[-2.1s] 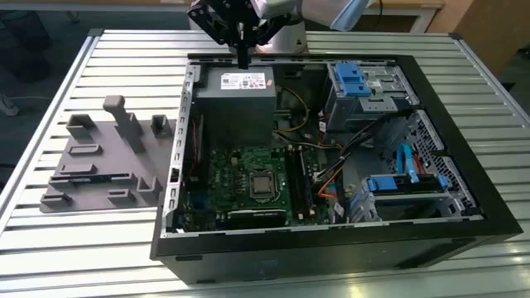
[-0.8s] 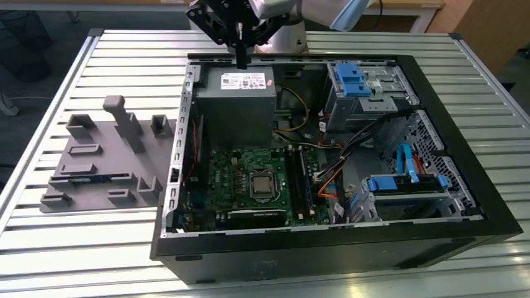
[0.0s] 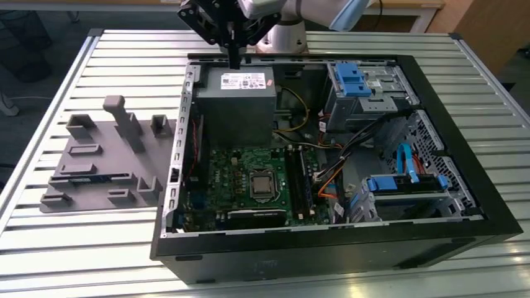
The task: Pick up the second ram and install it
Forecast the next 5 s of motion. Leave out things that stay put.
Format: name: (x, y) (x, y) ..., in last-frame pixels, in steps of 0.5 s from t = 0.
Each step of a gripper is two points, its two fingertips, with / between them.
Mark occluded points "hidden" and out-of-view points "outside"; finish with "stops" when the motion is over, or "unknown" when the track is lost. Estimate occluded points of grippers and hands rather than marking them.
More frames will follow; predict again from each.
gripper: (237, 71)/(236, 71) (232, 71)/(232, 71) (229, 71)/(229, 71) (226, 71)/(226, 71) (224, 71)/(224, 71) (221, 71)/(221, 71) (217, 72)/(217, 72) (213, 72)/(212, 72) (208, 72)/(208, 72) (205, 72)/(204, 72) (201, 72)/(201, 72)

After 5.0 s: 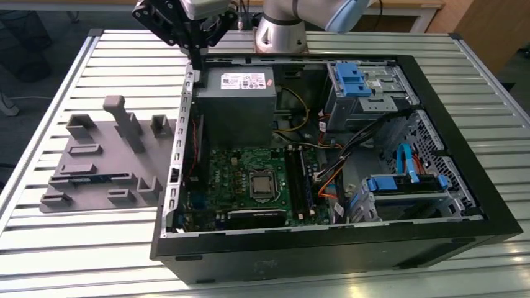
gripper: (201, 72)/(201, 72) (198, 72)/(198, 72) (194, 72)/(194, 72) (191, 72)/(190, 72) (187, 73)/(186, 73) (183, 73)/(182, 73) (178, 73)/(178, 73) (174, 73)/(174, 73) (170, 73)/(169, 73) (166, 73)/(165, 73) (162, 73)/(161, 73)

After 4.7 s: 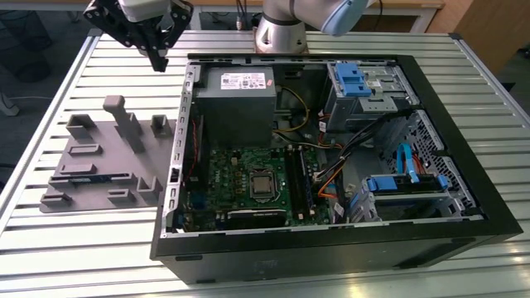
gripper: (164, 73)/(164, 73) (160, 74)/(160, 74) (156, 74)/(155, 74) (151, 74)/(151, 74) (147, 74)/(147, 74) (143, 74)/(142, 74) (138, 74)/(138, 74) (134, 74)/(134, 74) (130, 75)/(130, 75) (126, 75)/(126, 75) (122, 75)/(122, 75)

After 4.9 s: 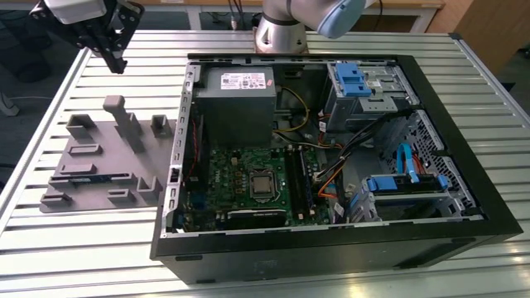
gripper: (123, 75)/(123, 75) (119, 75)/(119, 75) (115, 75)/(115, 75) (111, 75)/(111, 75) (106, 76)/(105, 76) (99, 76)/(99, 76) (91, 79)/(90, 79) (83, 82)/(83, 82) (74, 83)/(74, 83) (63, 85)/(63, 85) (55, 86)/(54, 86)

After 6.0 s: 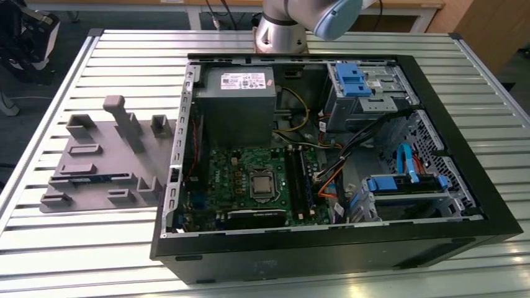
gripper: (52, 86)/(52, 86) (52, 86)/(52, 86) (51, 86)/(51, 86) (50, 86)/(50, 86) (48, 86)/(48, 86) (47, 86)/(47, 86) (45, 86)/(45, 86) (43, 86)/(43, 86) stops

